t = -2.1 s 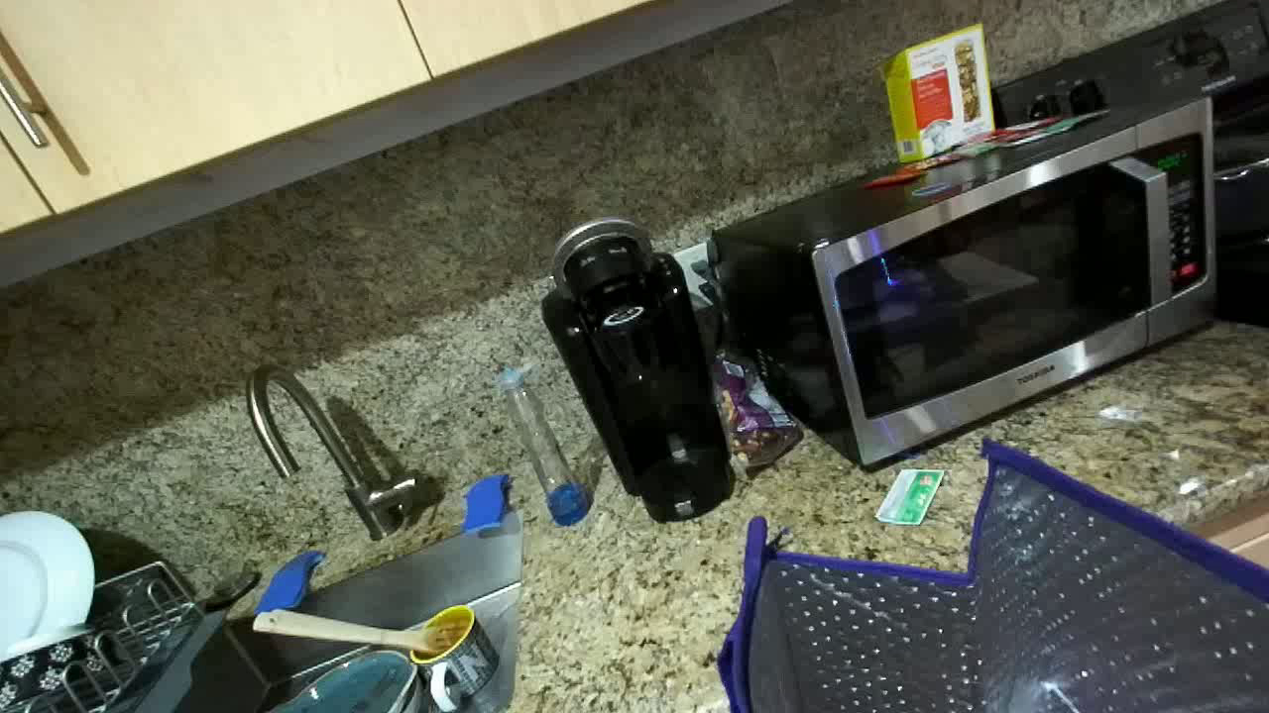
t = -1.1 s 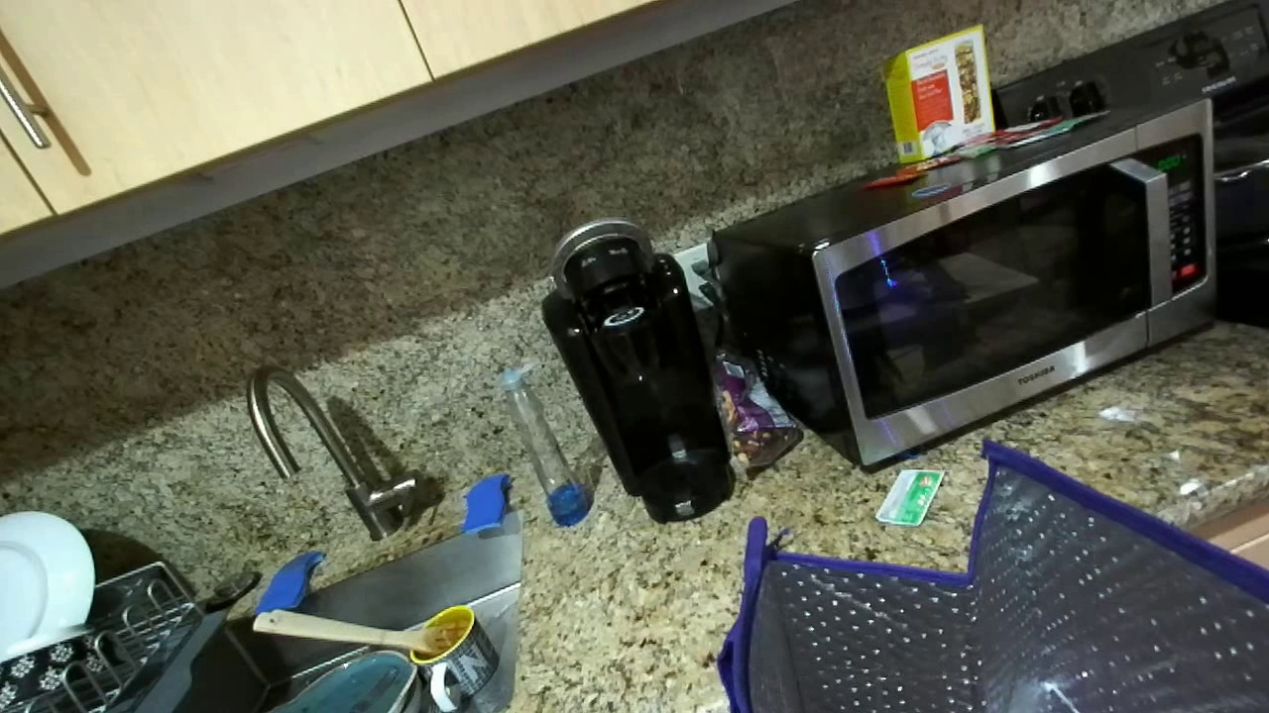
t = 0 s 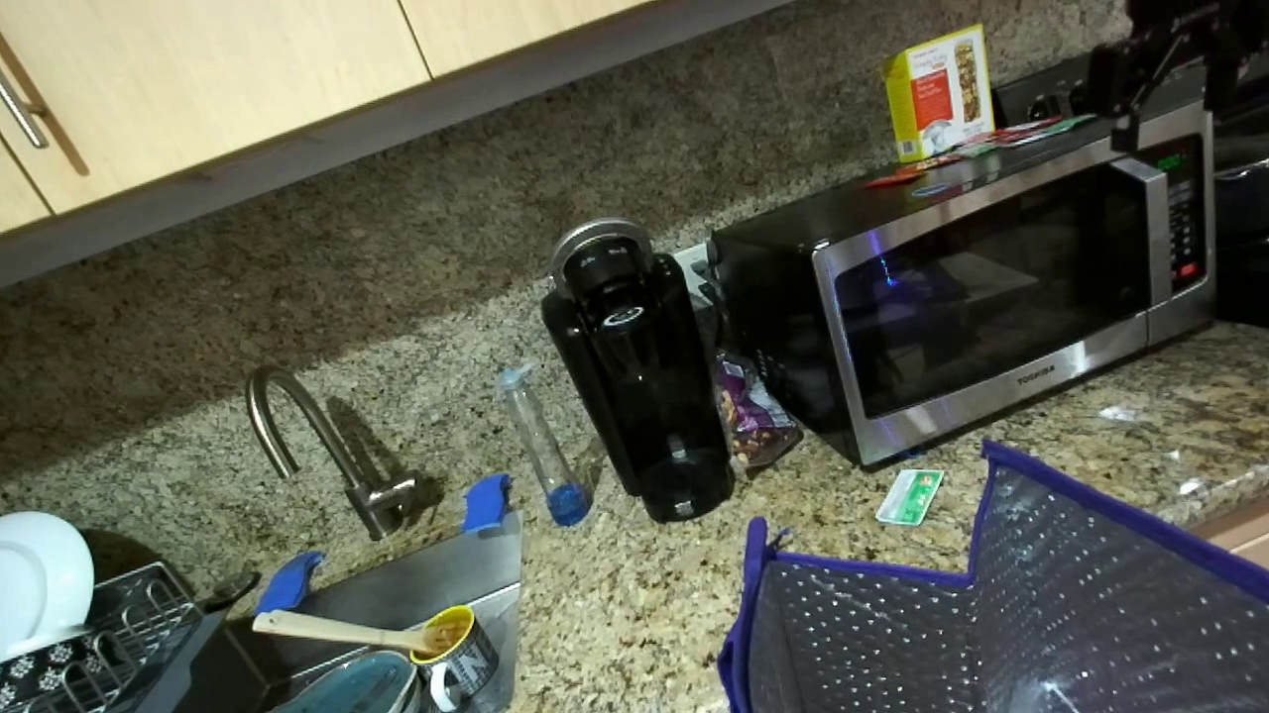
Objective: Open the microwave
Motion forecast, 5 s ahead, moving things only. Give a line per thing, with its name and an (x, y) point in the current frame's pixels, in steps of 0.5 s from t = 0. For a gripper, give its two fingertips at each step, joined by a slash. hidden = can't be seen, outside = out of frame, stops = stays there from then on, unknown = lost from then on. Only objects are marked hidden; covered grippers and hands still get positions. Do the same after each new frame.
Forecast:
stainless steel microwave door: (995, 293) (995, 293) (995, 293) (995, 293) (1005, 296) (1016, 299) (1049, 307) (1069, 313) (1078, 316) stops
black robot gripper: (1124, 147)/(1217, 107) (1106, 175)/(1203, 139) (1100, 193)/(1184, 163) (1114, 194)/(1159, 174) (1136, 191)/(1165, 178) (1160, 186)/(1179, 180) (1226, 190)/(1243, 184) outside outside (1184, 63)/(1219, 65) (1179, 96)/(1206, 91)

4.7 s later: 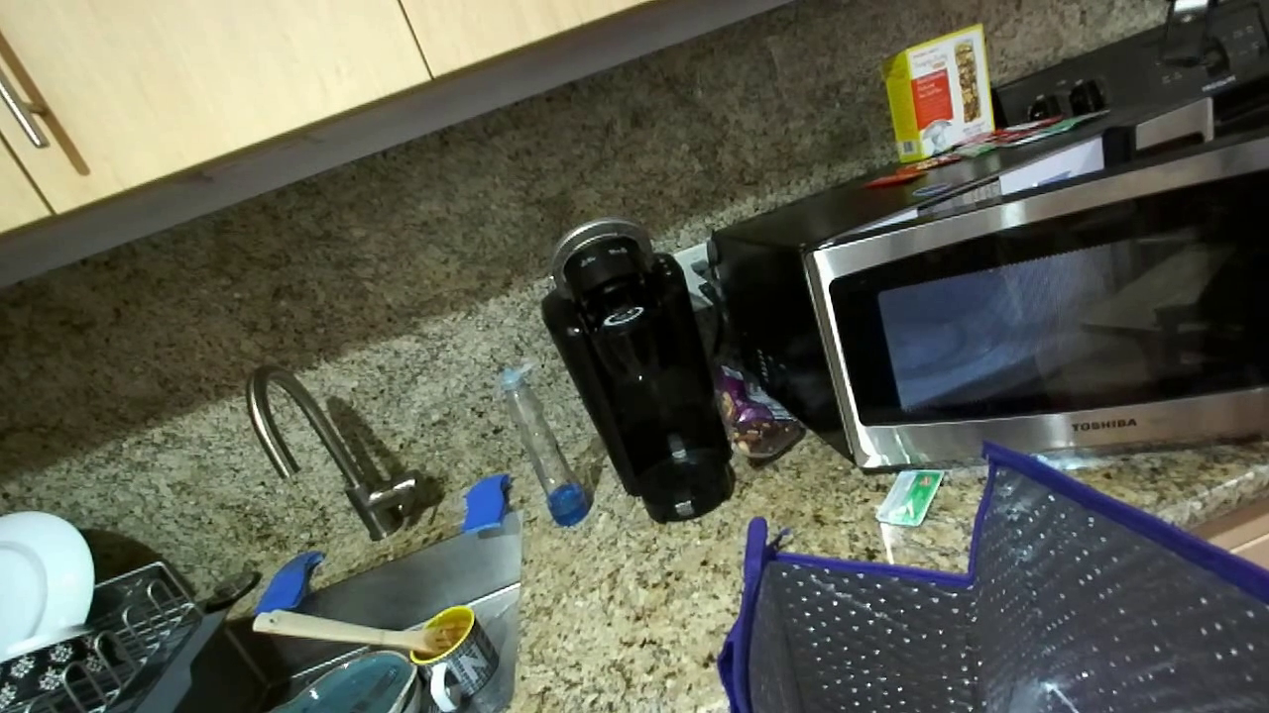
stainless steel microwave door: (1079, 317) (1079, 317) (1079, 317) (1084, 322) (1089, 328) (1092, 331) (1093, 336) (1095, 374) (1068, 403) (1041, 432) (1068, 407)
black robot gripper: (1184, 63)/(1219, 65) (1176, 113)/(1199, 104) (1169, 162)/(1179, 143) (1197, 170)/(1207, 153) (1231, 173)/(1242, 158) (1249, 174)/(1261, 160) (1253, 225)/(1265, 207) (1245, 244)/(1258, 227) (1182, 193)/(1206, 182) (1118, 142)/(1153, 138) outside

